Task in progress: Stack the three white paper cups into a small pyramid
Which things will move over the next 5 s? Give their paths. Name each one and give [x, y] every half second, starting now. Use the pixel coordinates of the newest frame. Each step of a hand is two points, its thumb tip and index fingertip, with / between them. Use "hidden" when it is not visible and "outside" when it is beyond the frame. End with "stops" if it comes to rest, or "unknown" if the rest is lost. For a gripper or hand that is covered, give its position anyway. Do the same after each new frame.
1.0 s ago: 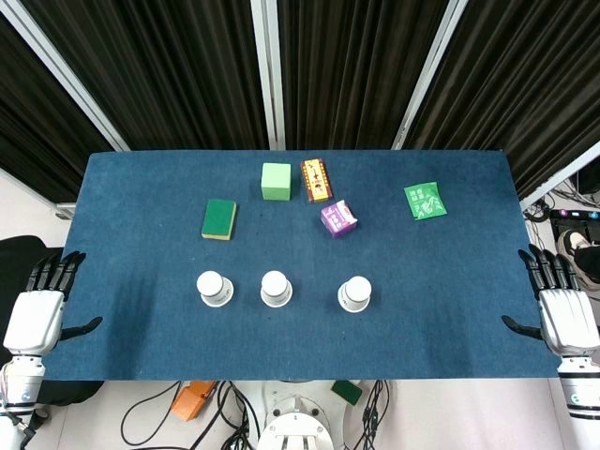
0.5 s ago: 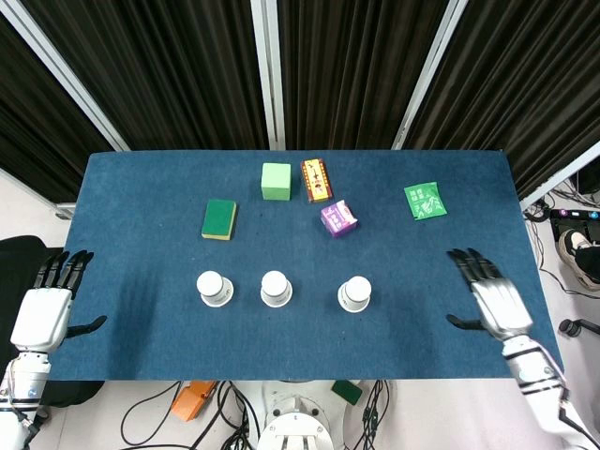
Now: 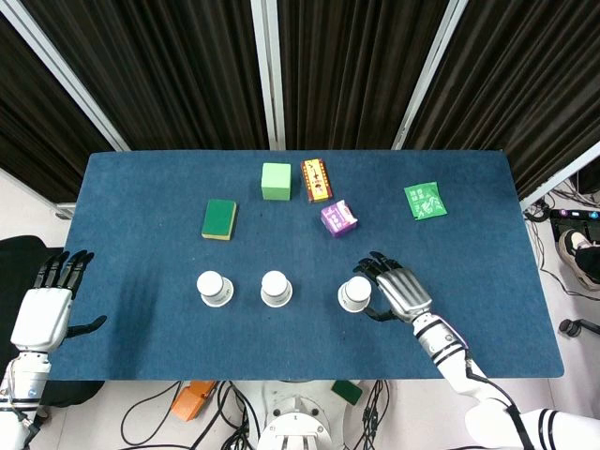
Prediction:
white paper cup: [354, 293] [352, 293] [320, 286] [306, 290] stops
white paper cup: [215, 289] [215, 289] [215, 289] [215, 289] [215, 289] [215, 289] [215, 289] [215, 289] [213, 287] [238, 279] [266, 280]
left robot hand: [106, 317]/[93, 252] [106, 317]/[93, 252] [106, 317]/[93, 252] [109, 314]/[99, 250] [111, 313]/[102, 249] [130, 306]/[127, 243] [176, 312]/[188, 252] [201, 311]/[220, 262] [207, 304]/[218, 266] [234, 296]/[243, 257] [263, 296]/[274, 257]
right robot hand: [365, 309]/[353, 270] [357, 304]/[348, 275] [326, 298]/[316, 268] [311, 300]/[301, 270] [311, 302]/[294, 261] [342, 288]/[324, 242] [422, 283]/[423, 222] [459, 289]/[468, 227] [468, 291]/[479, 230] [482, 285]/[498, 223] [490, 283]/[509, 221]

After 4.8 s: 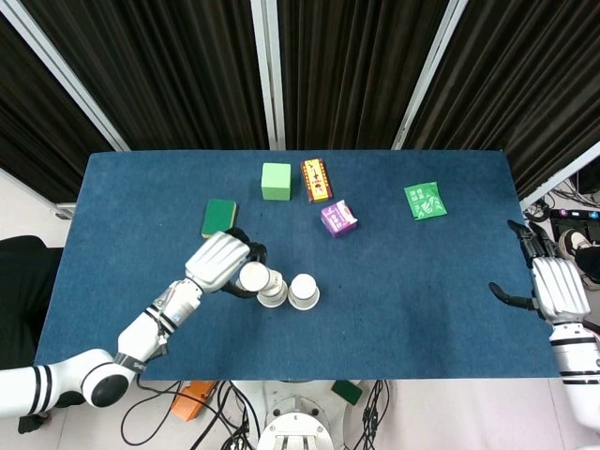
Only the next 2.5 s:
white paper cup: [258, 278] [279, 282] stops
left robot hand: [254, 294]/[264, 257] [277, 297]/[290, 258] [280, 293]/[295, 255] [279, 294]/[294, 256] [278, 297]/[307, 244] [232, 268]/[245, 199]
right robot hand: [489, 283]/[508, 220] [491, 284]/[510, 222] [493, 285]/[513, 223] [491, 285]/[511, 223] [491, 285]/[512, 223] [503, 283]/[523, 220]

